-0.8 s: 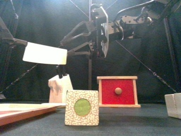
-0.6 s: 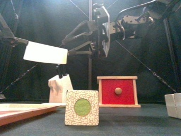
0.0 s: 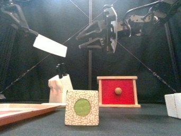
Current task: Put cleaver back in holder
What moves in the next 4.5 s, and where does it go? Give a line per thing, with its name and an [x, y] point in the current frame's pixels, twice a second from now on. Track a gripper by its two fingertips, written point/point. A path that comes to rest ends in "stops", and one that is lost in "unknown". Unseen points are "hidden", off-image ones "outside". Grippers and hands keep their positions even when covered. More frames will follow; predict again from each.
white-bladed cleaver: [47, 44] [46, 49] [45, 54] [44, 60] [44, 64] [44, 66] [47, 67] [47, 68] [50, 70] [52, 73]
robot's left gripper: [27, 31]/[28, 26] [33, 28]/[36, 25] [32, 38]/[35, 36] [33, 45]/[37, 43] [34, 49]/[37, 47] [34, 51]/[38, 49] [38, 52]/[41, 50] [39, 52]/[42, 51] [42, 54]/[46, 53] [45, 56]/[51, 54]
robot's right gripper: [80, 32]/[83, 45] [88, 42]/[90, 48] [89, 44]/[90, 49] [86, 47]/[88, 51] [76, 66]/[79, 68] [74, 72]/[77, 74] [73, 74]/[76, 77] [71, 75]/[74, 77] stops

